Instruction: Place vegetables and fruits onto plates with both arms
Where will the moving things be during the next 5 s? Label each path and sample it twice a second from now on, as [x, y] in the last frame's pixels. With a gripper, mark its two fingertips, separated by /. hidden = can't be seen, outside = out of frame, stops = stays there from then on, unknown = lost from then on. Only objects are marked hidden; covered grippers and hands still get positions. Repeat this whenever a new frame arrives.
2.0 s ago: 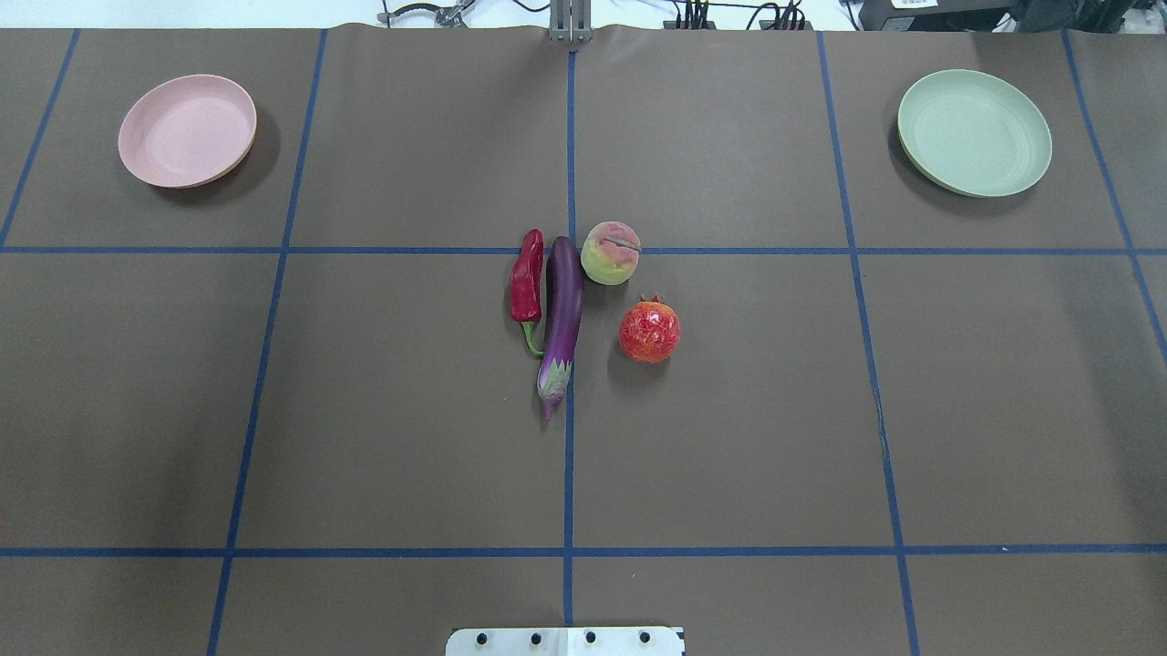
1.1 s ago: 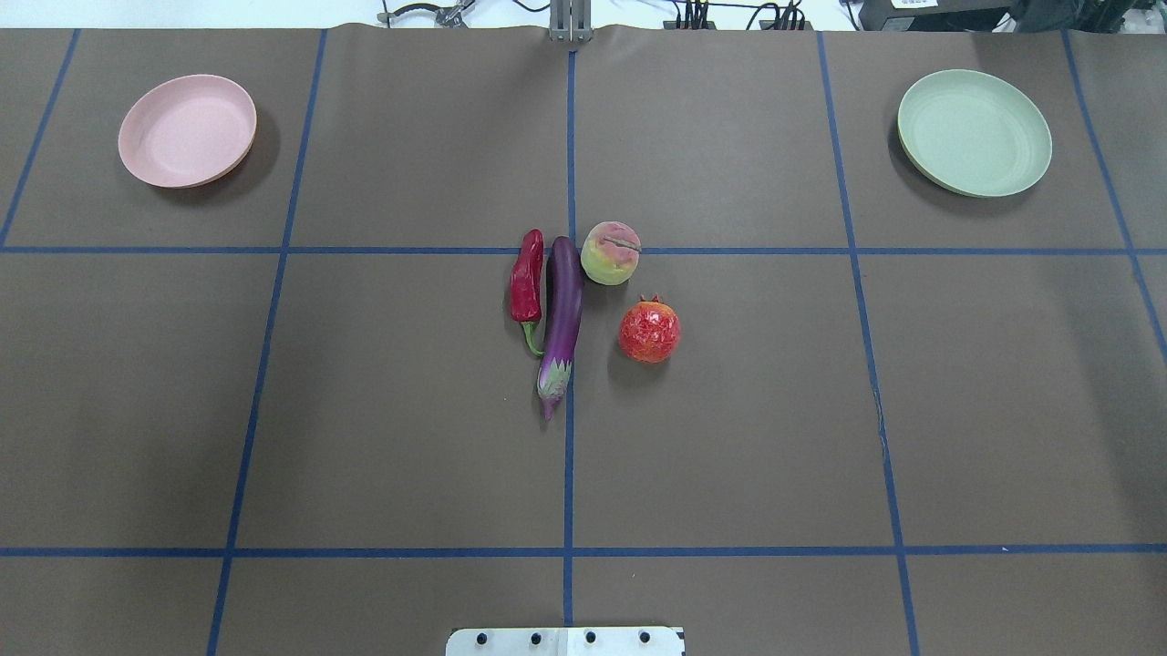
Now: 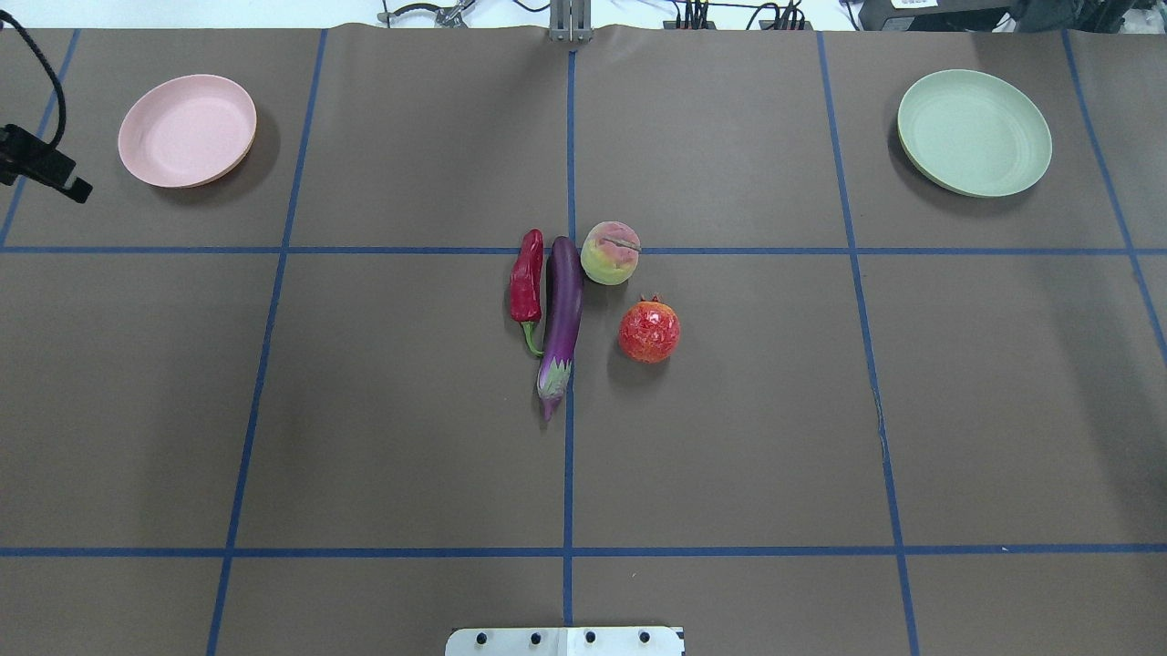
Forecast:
red chili pepper: [527, 284] [527, 284] [527, 284] [527, 284] [527, 284] [527, 284] [525, 282] [515, 264] [470, 197] [408, 135] [302, 87]
robot's left gripper: [21, 180]/[87, 197] [219, 206]/[291, 208] [410, 235]/[478, 231] [476, 259]/[538, 253] [486, 263]/[541, 258] [495, 277]/[542, 274] [504, 291]/[542, 289] [505, 271]/[527, 269] [467, 204]/[489, 200] [402, 139]/[425, 134] [300, 91]/[323, 89]
robot's right gripper: outside outside outside outside outside outside [1110, 147]/outside [1023, 130]/[1094, 144] [866, 146]/[939, 165] [720, 227]/[790, 245] [639, 261]/[707, 277]

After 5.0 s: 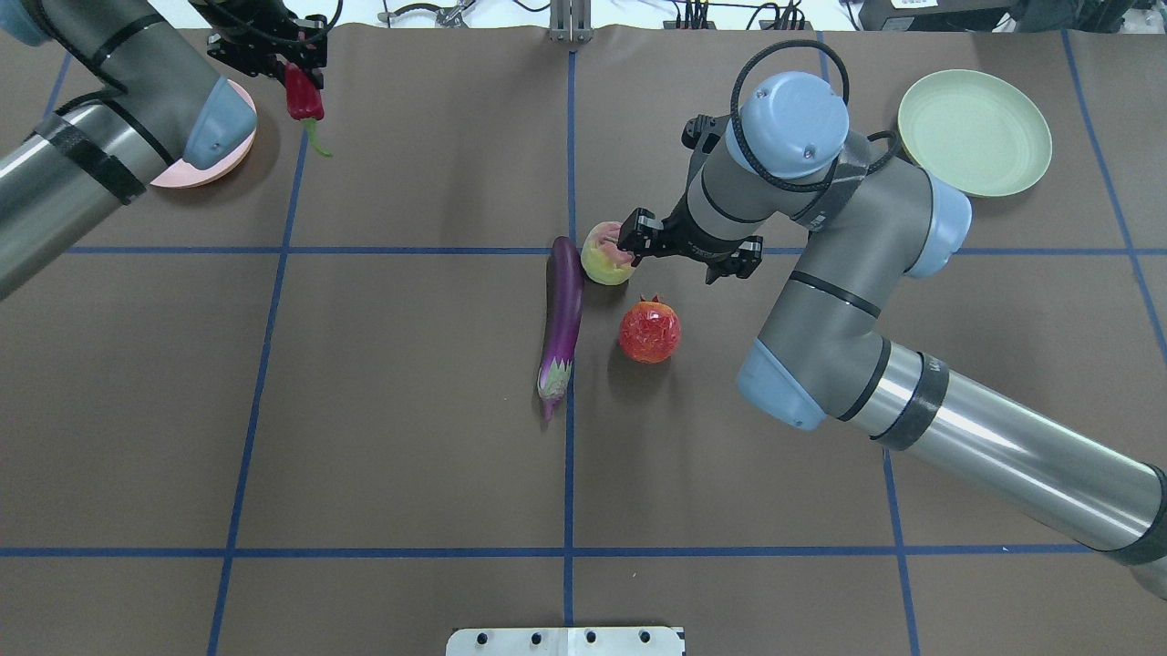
red chili pepper: [303, 87] [255, 67] [224, 53] [204, 46] [185, 56] [177, 81] [169, 109] [164, 122] hidden hidden [160, 126]
red pomegranate: [649, 332] [649, 332] [649, 332] [649, 332] [646, 332] [642, 324] [665, 266] [728, 177] [837, 117] [904, 86] [965, 86]
robot's left gripper: [300, 92]/[324, 89] [242, 62]/[266, 61] [222, 53]/[247, 53] [202, 46]/[227, 46] [184, 55]/[209, 56] [170, 85]/[194, 87] [160, 110]/[185, 115] [155, 100]/[201, 111] [209, 68]/[278, 81] [358, 113]/[425, 112] [464, 178]/[532, 179]
robot's right gripper: [639, 261]/[707, 276] [624, 284]/[691, 297] [624, 296]/[690, 308] [619, 307]/[684, 318] [615, 316]/[680, 327] [620, 310]/[673, 321] [640, 248]/[694, 264] [704, 160]/[759, 178] [834, 87]/[893, 92] [913, 72]/[970, 67] [942, 80]/[996, 71]

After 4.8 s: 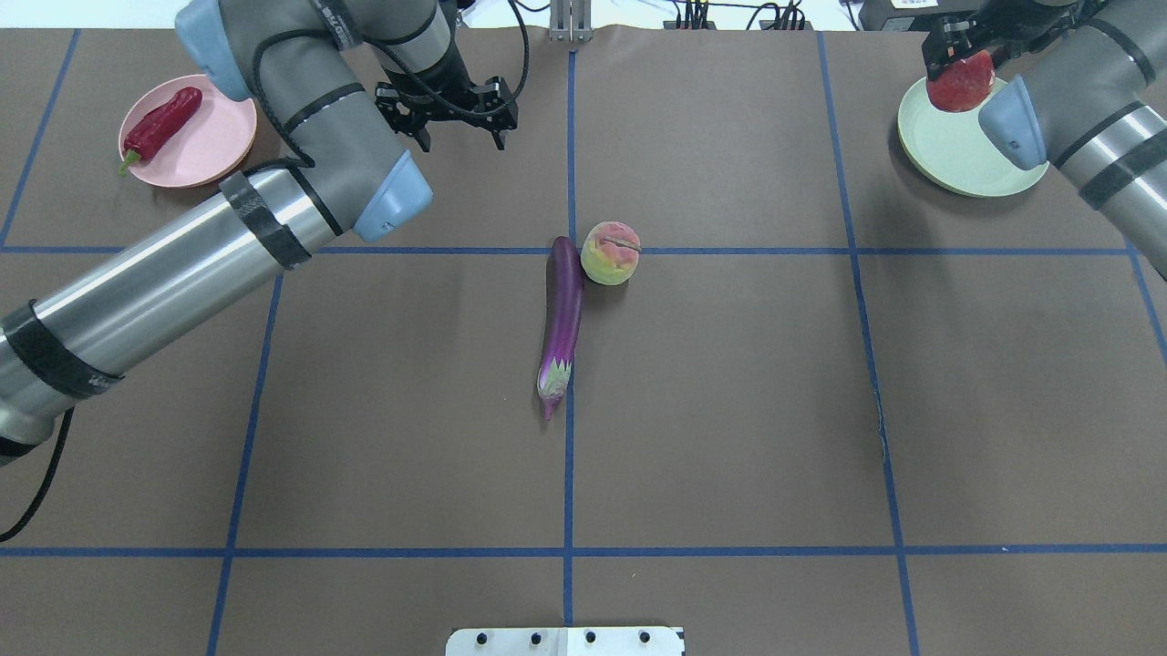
purple eggplant: [562, 323] [562, 323] [562, 323] [562, 323] [562, 323] [562, 323] [562, 323] [559, 323] [553, 298] [500, 213] [346, 96]
red pomegranate: [959, 80] [976, 97] [969, 119] [969, 118] [977, 102] [982, 88] [983, 86] [983, 86] [983, 86] hidden [983, 86]
robot's left gripper: [435, 153]/[502, 152] [481, 211]/[549, 215] [476, 252]/[543, 259] [492, 299]/[559, 309] [518, 334]/[584, 346] [537, 327]/[602, 340] [527, 315]/[591, 328] [535, 321]/[588, 331] [553, 324]/[577, 327] [497, 230]/[523, 231] [339, 98]/[367, 101]
robot's right gripper: [934, 76]/[988, 68] [951, 92]/[1004, 82] [945, 117]/[997, 105] [930, 117]/[994, 102] [924, 101]/[986, 93] [922, 88]/[984, 86] [920, 86]/[982, 85] [913, 80]/[976, 83] [898, 75]/[961, 82] [809, 91]/[873, 108] [675, 132]/[740, 153]

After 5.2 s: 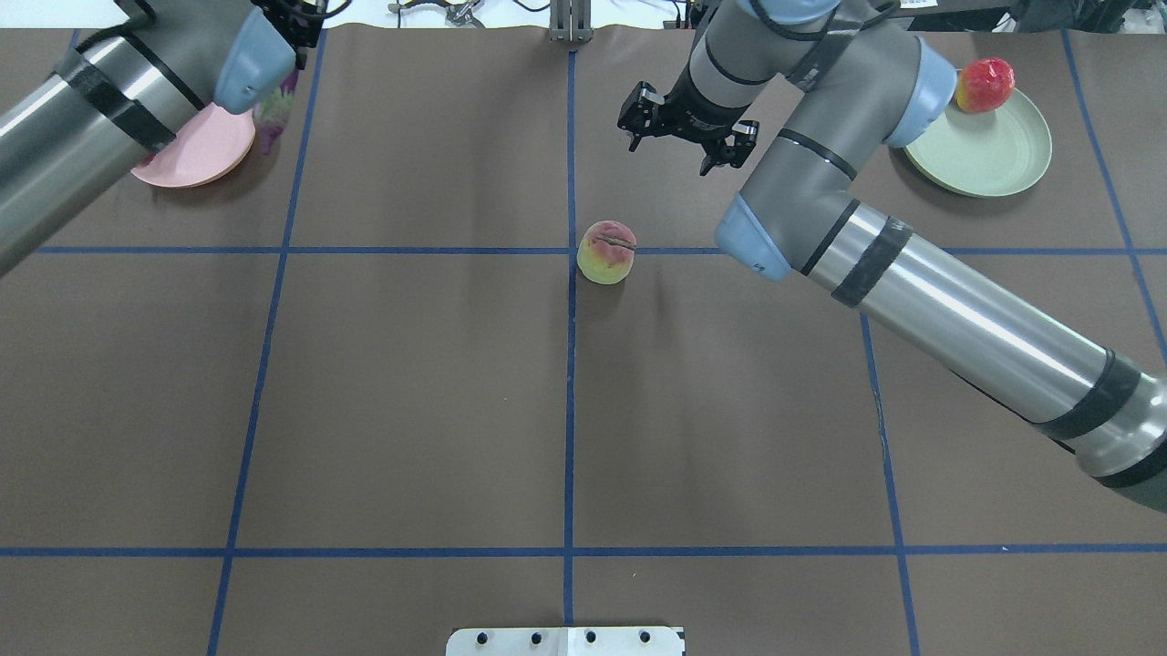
purple eggplant: [284, 56] [195, 25] [183, 21] [176, 19] [168, 18] [167, 19] [166, 24] [168, 55] [182, 90] [193, 107] [208, 117]
green-pink peach: [605, 253] [605, 253] [605, 253] [605, 253] [605, 253] [605, 251] [601, 242] [598, 195] [632, 129] [661, 89] [714, 58]
robot's left gripper: [277, 66]/[305, 70] [189, 27]/[217, 33] [177, 20]/[206, 25] [163, 12]/[192, 18] [159, 11]/[188, 17] [159, 11]/[188, 17] [158, 13]/[188, 19] [162, 49]/[190, 56] [178, 105]/[203, 113] [177, 116]/[202, 127] [160, 84]/[221, 119]
robot's right gripper: [637, 147]/[701, 169] [586, 187]/[649, 207] [576, 221]/[639, 238] [578, 233]/[640, 249] [580, 242]/[643, 257] [579, 250]/[641, 264] [580, 246]/[630, 258] [573, 191]/[626, 207] [604, 121]/[658, 141] [631, 82]/[685, 105] [690, 50]/[745, 72]

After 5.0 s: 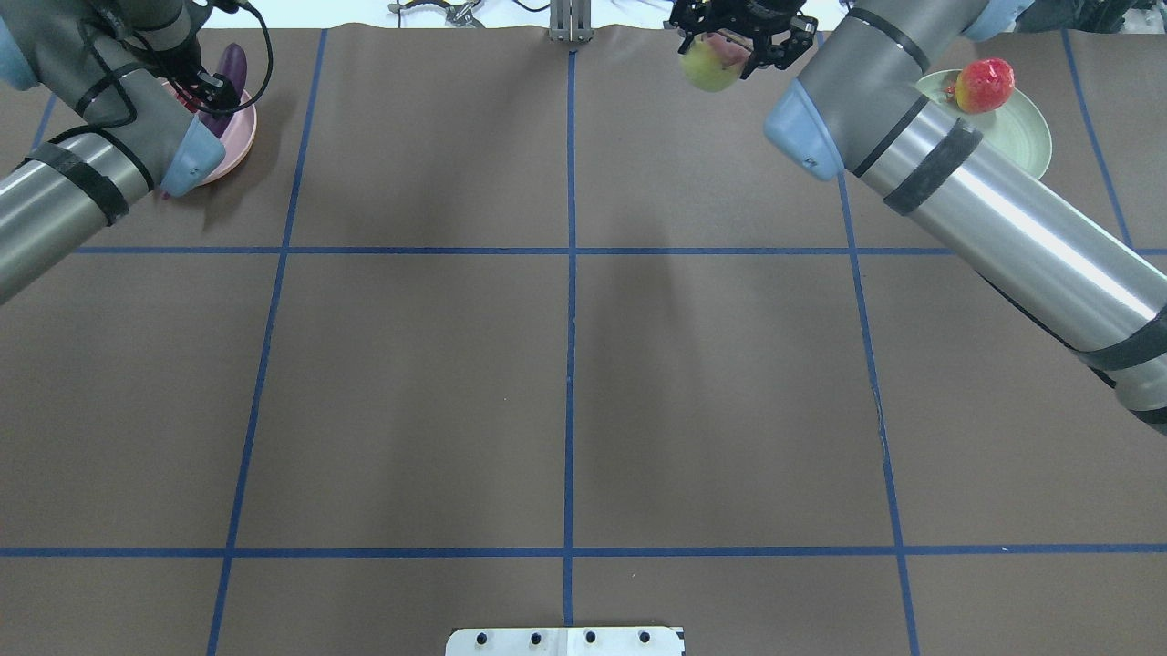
green-pink peach: [713, 58] [843, 53] [929, 93] [979, 126] [986, 137] [992, 147] [996, 155] [996, 159] stops
robot's left gripper: [160, 84]/[220, 119] [178, 61]/[243, 96] [205, 63]/[273, 91] [215, 68]/[283, 95] [220, 74]/[288, 99] [221, 78]/[289, 103] [222, 76]/[291, 101] [187, 80]/[257, 103] [54, 103]/[119, 130] outside outside
robot's right gripper: [689, 51]/[744, 72] [814, 51]/[869, 58] [901, 102]/[954, 95] [953, 136]/[1005, 124] [980, 154]/[1032, 140] [976, 152]/[1040, 135] [984, 129]/[1049, 116] [1041, 106]/[1108, 103] [1115, 141]/outside outside outside

